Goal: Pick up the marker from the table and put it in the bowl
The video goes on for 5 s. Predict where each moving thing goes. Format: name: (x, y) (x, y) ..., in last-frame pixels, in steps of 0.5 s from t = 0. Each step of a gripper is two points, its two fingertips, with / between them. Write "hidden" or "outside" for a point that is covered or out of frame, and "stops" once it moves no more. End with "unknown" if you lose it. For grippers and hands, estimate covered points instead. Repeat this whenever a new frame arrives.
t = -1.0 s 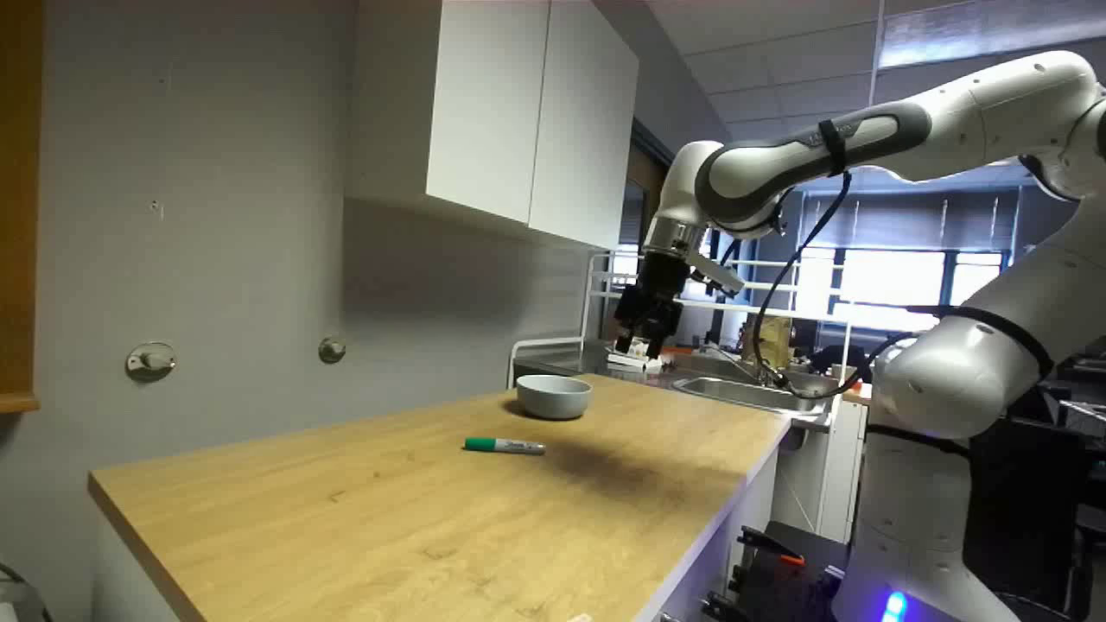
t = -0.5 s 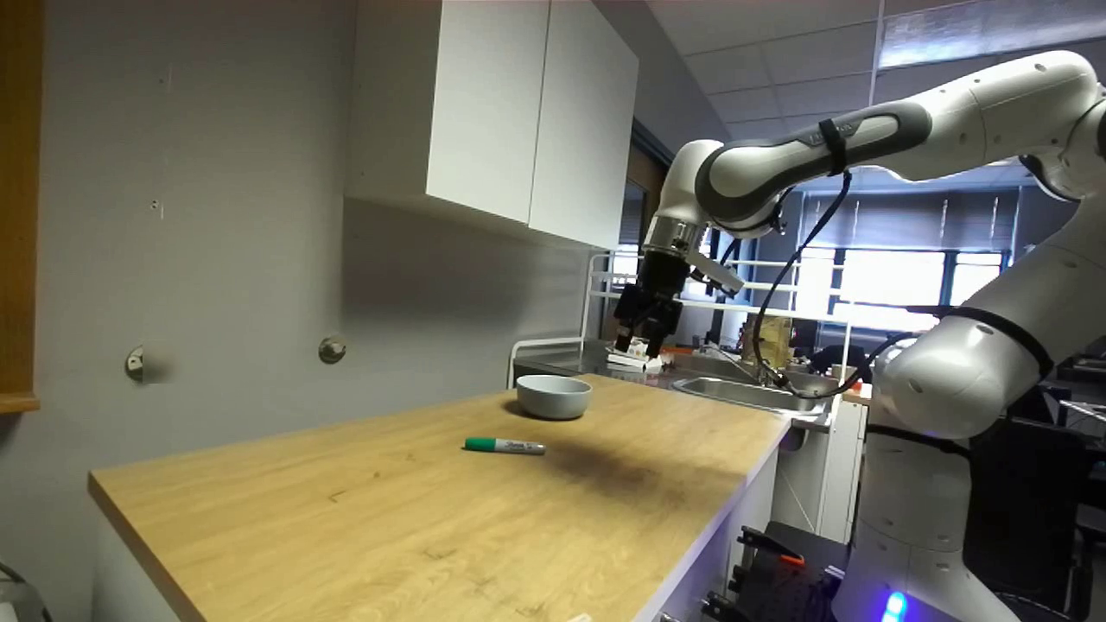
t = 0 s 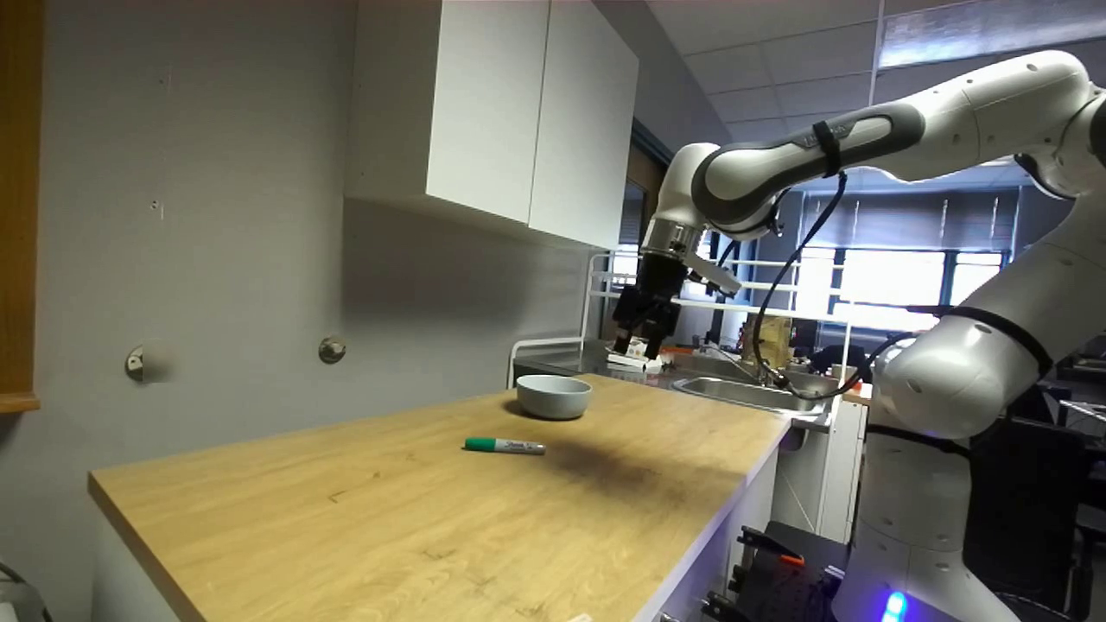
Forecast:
green-capped marker: (505, 446) (505, 446) (505, 446) (505, 446) (505, 446) (505, 446) (506, 443) (504, 438) (497, 381) (513, 350) (545, 345)
gripper: (647, 356)/(620, 351) (611, 360)/(585, 359) (559, 370)/(543, 373) (529, 397)/(516, 402) (524, 418)/(513, 423) (524, 435)/(514, 441) (523, 439)/(519, 442) (518, 434)/(516, 436) (501, 387)/(497, 388) (526, 329)/(521, 329) (563, 334)/(558, 334)

